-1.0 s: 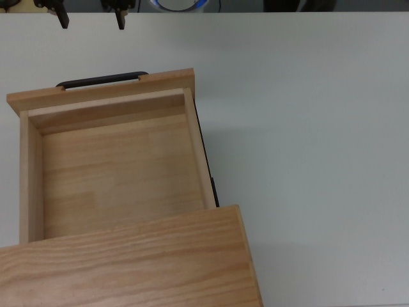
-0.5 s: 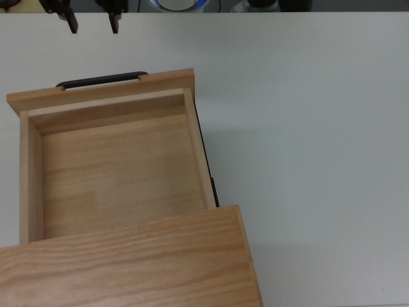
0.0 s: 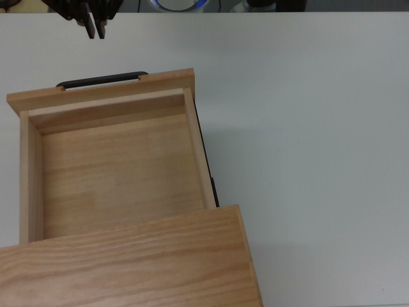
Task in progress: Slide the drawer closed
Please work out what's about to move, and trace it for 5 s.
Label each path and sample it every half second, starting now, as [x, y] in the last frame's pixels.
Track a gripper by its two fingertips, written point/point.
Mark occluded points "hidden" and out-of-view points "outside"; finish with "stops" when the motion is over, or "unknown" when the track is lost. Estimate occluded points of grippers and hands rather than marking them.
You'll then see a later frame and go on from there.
wooden drawer with black handle: [114, 165] [114, 165] [114, 165] [116, 187] [119, 216] [122, 250] [125, 276] [127, 299] [128, 303] stops
gripper: [93, 36]/[103, 36] [105, 51]/[105, 51] [113, 77]/[114, 77] [109, 106]/[110, 106] [117, 132]/[117, 132] [120, 169]/[121, 169] [119, 197]/[119, 197] [133, 215]/[134, 215] [140, 216]/[140, 216] [139, 151]/[140, 151] [136, 78]/[136, 78]

